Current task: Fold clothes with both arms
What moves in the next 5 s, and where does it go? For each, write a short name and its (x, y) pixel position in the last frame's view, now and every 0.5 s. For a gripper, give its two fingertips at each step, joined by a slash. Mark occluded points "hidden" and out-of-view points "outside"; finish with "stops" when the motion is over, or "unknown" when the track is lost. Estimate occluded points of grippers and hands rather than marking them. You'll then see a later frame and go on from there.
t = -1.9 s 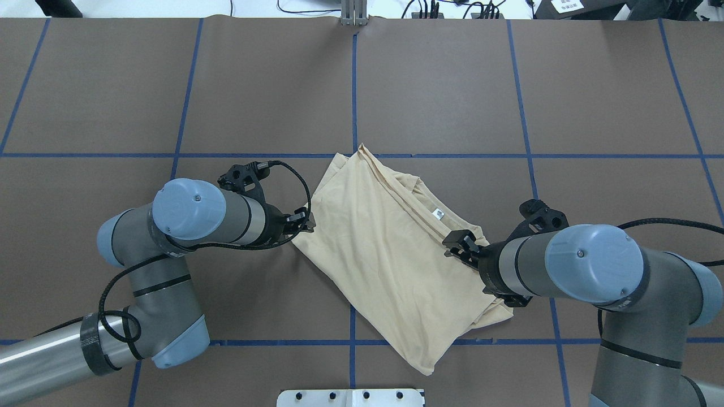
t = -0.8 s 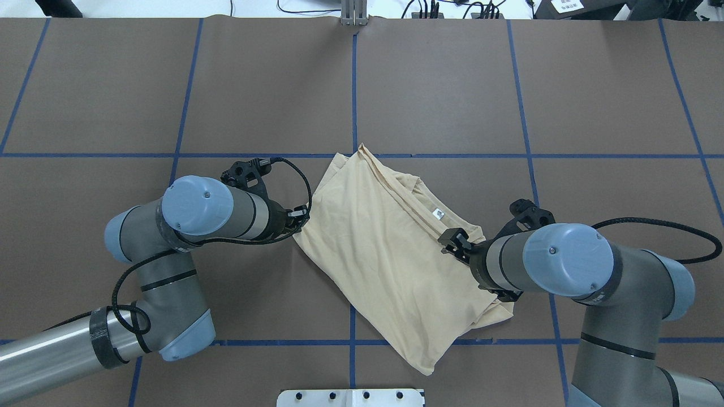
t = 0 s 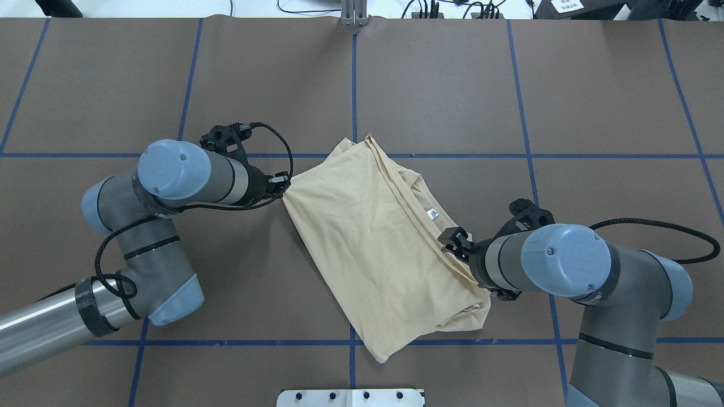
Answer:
cream T-shirt: (382, 246) (331, 214) stops
robot's left gripper: (278, 192)/(279, 192) (248, 136)/(248, 136) (246, 111)/(264, 108) (238, 112)/(259, 108) (237, 114)/(259, 110) (237, 114)/(259, 110) (238, 115)/(260, 110) (239, 116)/(260, 111) (237, 117)/(259, 113) (238, 118)/(260, 113) (241, 136)/(262, 130)
robot's right gripper: (445, 248)/(479, 280) (436, 243)/(468, 275) (415, 250)/(444, 284) (397, 270)/(419, 308) (385, 265)/(405, 302) (385, 263)/(401, 294) (385, 264)/(401, 293) (386, 262)/(401, 291) (387, 264)/(400, 286) (391, 277)/(392, 278) (391, 279)/(392, 281)

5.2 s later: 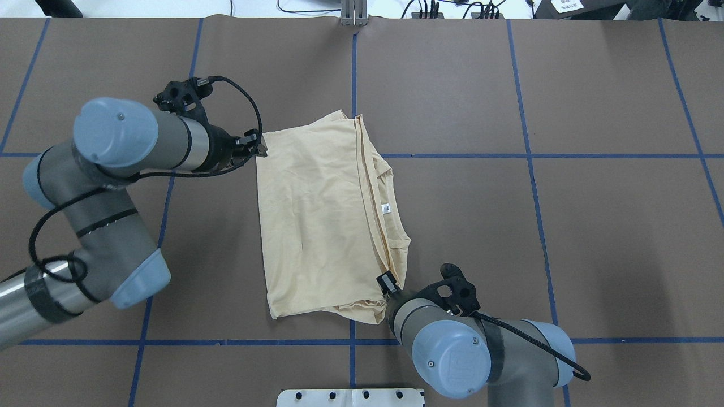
cream T-shirt: (328, 219) (332, 232) (333, 234) stops
robot's left gripper: (244, 164)/(266, 156) (265, 268)/(287, 252) (270, 320)/(292, 304) (270, 332)/(290, 319) (278, 345)/(293, 334) (288, 341)/(289, 341) (285, 344)/(290, 341) (277, 349)/(297, 336) (279, 345)/(295, 335) (278, 341)/(292, 332) (285, 336)/(285, 336)
robot's right gripper: (389, 293)/(390, 295) (391, 311)/(392, 313) (395, 312)/(397, 314) stops

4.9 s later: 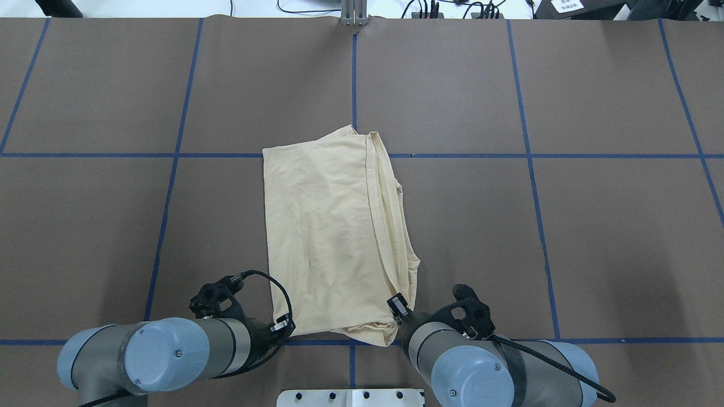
cream T-shirt: (335, 236) (336, 244) (333, 244) (335, 228) (336, 212) (330, 201) (330, 184) (334, 180) stops
robot's left gripper: (285, 336)/(285, 336) (287, 338)/(287, 338) (277, 335)/(278, 335) (266, 264)/(267, 264) (266, 205)/(266, 205) (264, 169)/(264, 169) (250, 144)/(255, 142) (221, 129)/(257, 114) (191, 131)/(229, 124) (100, 125)/(137, 130) outside/(7, 136)
robot's right gripper: (399, 315)/(400, 317) (398, 322)/(399, 323) (400, 305)/(401, 307) (393, 224)/(394, 226) (384, 178)/(385, 180) (373, 157)/(374, 159) (371, 132)/(372, 134) (384, 81)/(402, 105) (453, 71)/(483, 97) (571, 76)/(608, 91) (682, 110)/(720, 110)

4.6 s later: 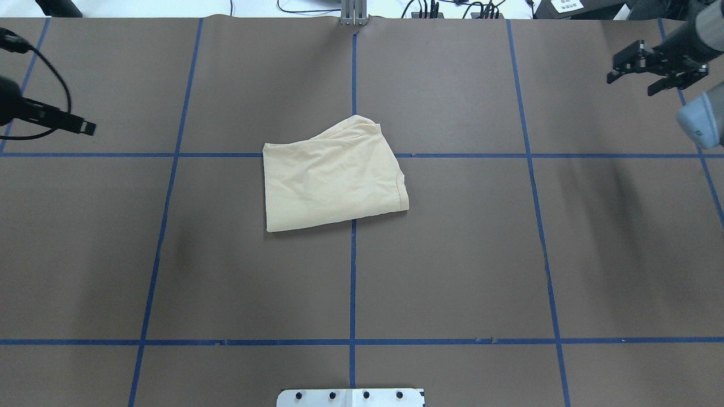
robot's left gripper: (59, 120)/(95, 131) outside outside outside outside outside outside outside outside outside outside
robot's right gripper: (608, 82)/(646, 93) (707, 115)/outside outside outside outside outside outside outside outside outside outside

